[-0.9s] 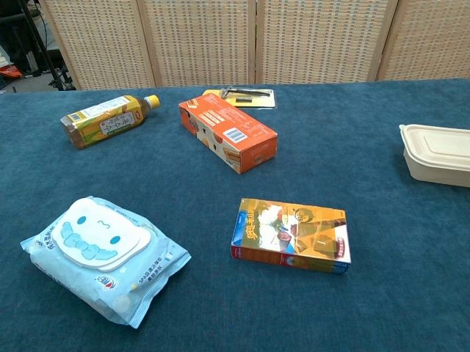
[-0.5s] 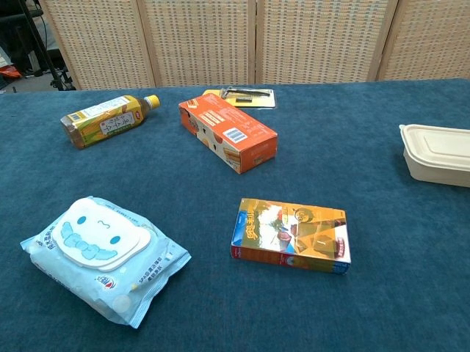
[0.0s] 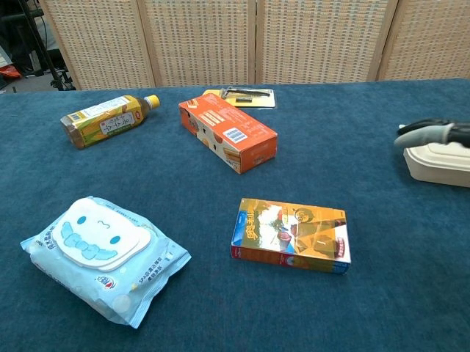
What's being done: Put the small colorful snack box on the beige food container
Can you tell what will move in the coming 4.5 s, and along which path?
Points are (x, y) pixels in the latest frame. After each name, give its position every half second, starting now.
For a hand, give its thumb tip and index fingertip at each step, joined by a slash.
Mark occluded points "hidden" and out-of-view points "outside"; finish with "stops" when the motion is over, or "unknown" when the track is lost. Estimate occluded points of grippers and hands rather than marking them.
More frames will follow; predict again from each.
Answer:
small colorful snack box: (291, 235) (291, 235) (291, 235) (286, 234) (312, 127) (386, 64) (440, 77) (451, 100) (454, 129) (454, 129)
five-fingered robot hand: (469, 236)/(395, 144) (376, 266)/(308, 176) (316, 280)/(262, 196) (286, 263)/(263, 213) (304, 147)/(301, 114) (378, 79)/(380, 54) (437, 92)/(437, 70) (452, 117)/(446, 95) (469, 107)/(440, 74) (469, 73)/(446, 26)

